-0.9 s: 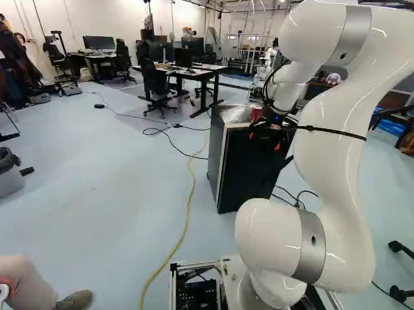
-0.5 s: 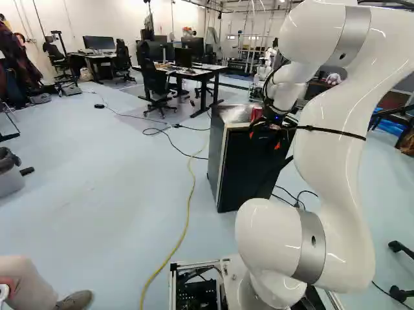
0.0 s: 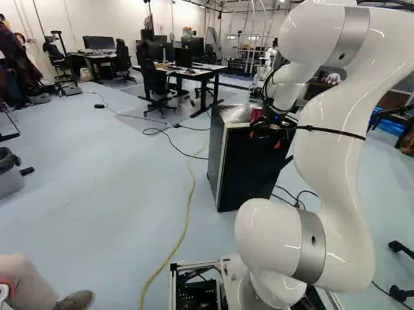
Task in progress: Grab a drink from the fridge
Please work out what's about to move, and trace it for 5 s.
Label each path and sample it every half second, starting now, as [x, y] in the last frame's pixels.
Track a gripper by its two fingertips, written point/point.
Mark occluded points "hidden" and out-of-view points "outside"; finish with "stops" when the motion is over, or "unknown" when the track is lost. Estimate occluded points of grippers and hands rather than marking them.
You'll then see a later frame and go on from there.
robot's right gripper: [252, 138]/[274, 148] [252, 137]/[275, 147] [256, 139]/[280, 149] [264, 136]/[289, 145] [270, 131]/[296, 137] [268, 122]/[296, 125] [267, 117]/[295, 118] [264, 116]/[293, 116] [258, 117]/[285, 116] [253, 121]/[280, 120] [250, 123]/[275, 123]

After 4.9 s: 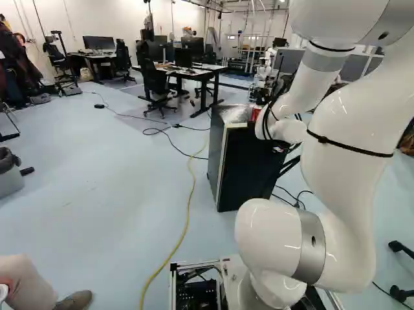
robot's right gripper: [251, 123]/[276, 122] [249, 121]/[272, 121] [246, 117]/[269, 117] [244, 115]/[266, 114] [243, 114]/[265, 113] [249, 113]/[258, 113] [250, 108]/[259, 108] [251, 105]/[259, 104] [249, 105]/[258, 105] [244, 106]/[253, 106] [237, 111]/[246, 110]

